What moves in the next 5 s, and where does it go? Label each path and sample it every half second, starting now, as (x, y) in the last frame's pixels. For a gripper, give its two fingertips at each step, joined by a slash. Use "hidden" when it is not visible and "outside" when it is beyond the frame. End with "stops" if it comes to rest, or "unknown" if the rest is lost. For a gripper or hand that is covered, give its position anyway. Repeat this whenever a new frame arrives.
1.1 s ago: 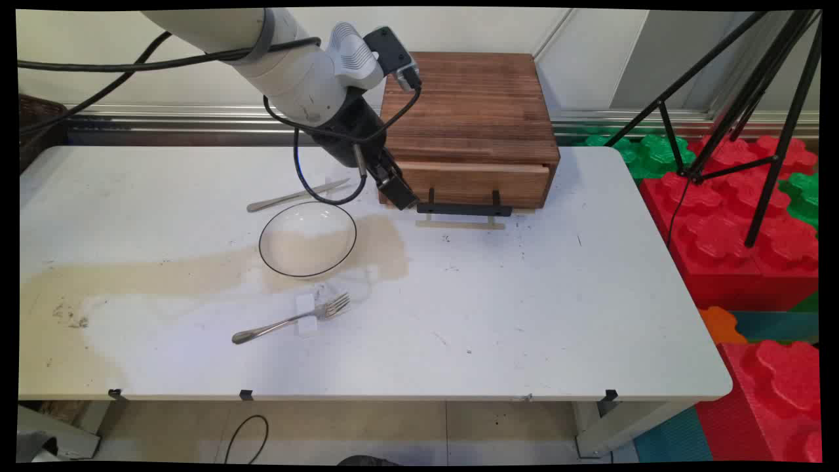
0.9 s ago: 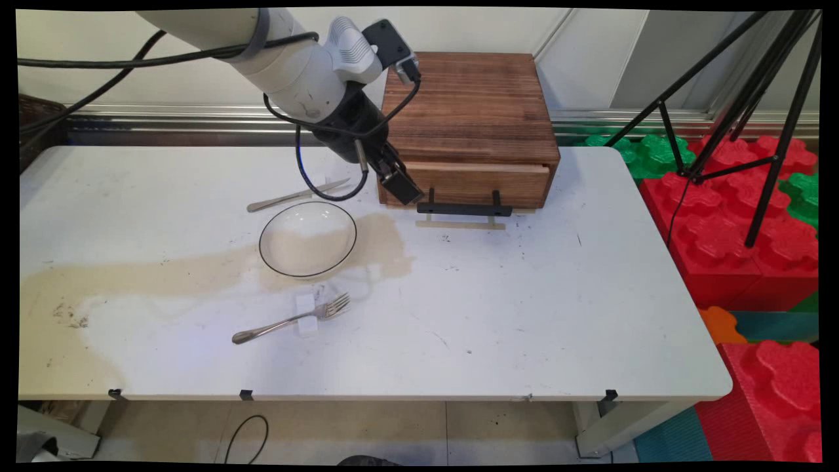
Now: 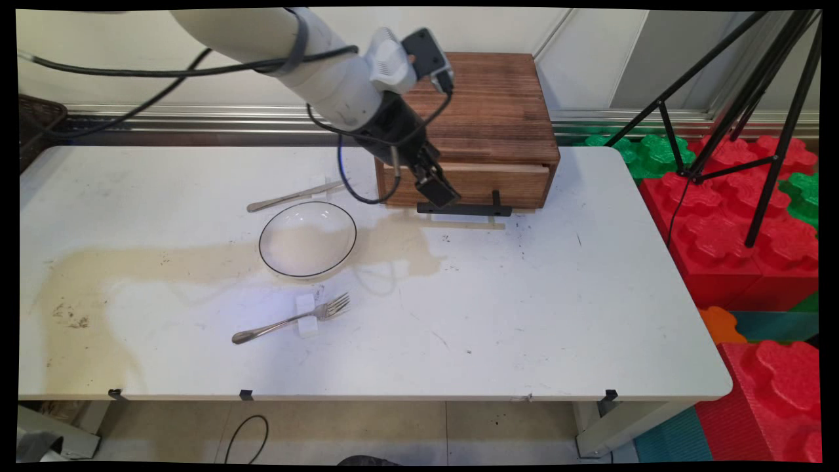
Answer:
wooden drawer with black handle: (464, 142) (464, 142) (464, 142) (464, 142) (464, 143) (464, 147) (465, 160) (466, 173) (467, 187) (467, 202) (468, 215)
black robot gripper: (450, 203)/(435, 189) (463, 214)/(450, 195) (473, 224)/(459, 201) (480, 233)/(466, 205) (483, 240)/(468, 208) (485, 251)/(469, 215) (487, 270)/(471, 231) (490, 289)/(473, 247) (491, 310)/(474, 265) (490, 335)/(473, 284) (490, 355)/(473, 301)

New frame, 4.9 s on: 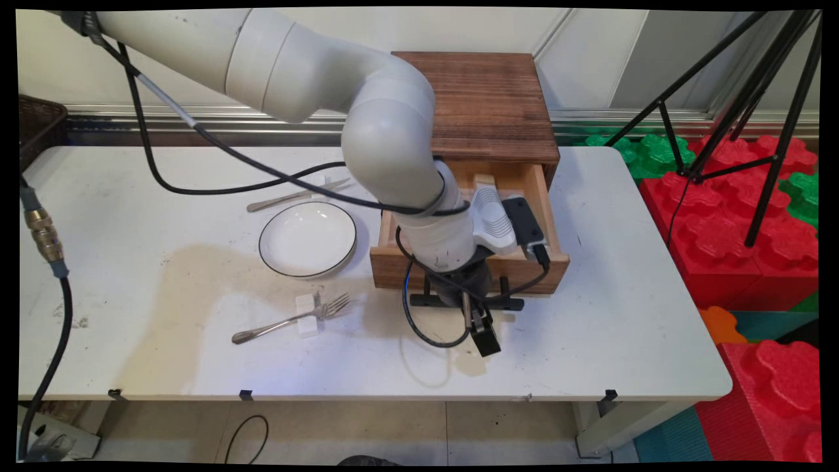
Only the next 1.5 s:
wooden drawer with black handle: (468, 214) (468, 223) (468, 232) (468, 239)
black robot gripper: (490, 353)/(473, 299) (489, 369)/(473, 312) (487, 384)/(471, 324) (486, 396)/(471, 333)

